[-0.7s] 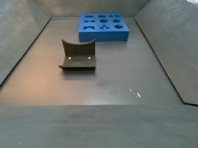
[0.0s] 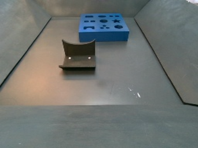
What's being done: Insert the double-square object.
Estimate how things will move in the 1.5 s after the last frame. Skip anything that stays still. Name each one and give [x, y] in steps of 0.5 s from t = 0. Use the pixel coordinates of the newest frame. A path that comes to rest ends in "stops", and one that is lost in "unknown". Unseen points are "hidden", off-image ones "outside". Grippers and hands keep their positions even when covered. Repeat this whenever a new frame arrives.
purple double-square peg: hidden [95, 2] [92, 6] [92, 9]

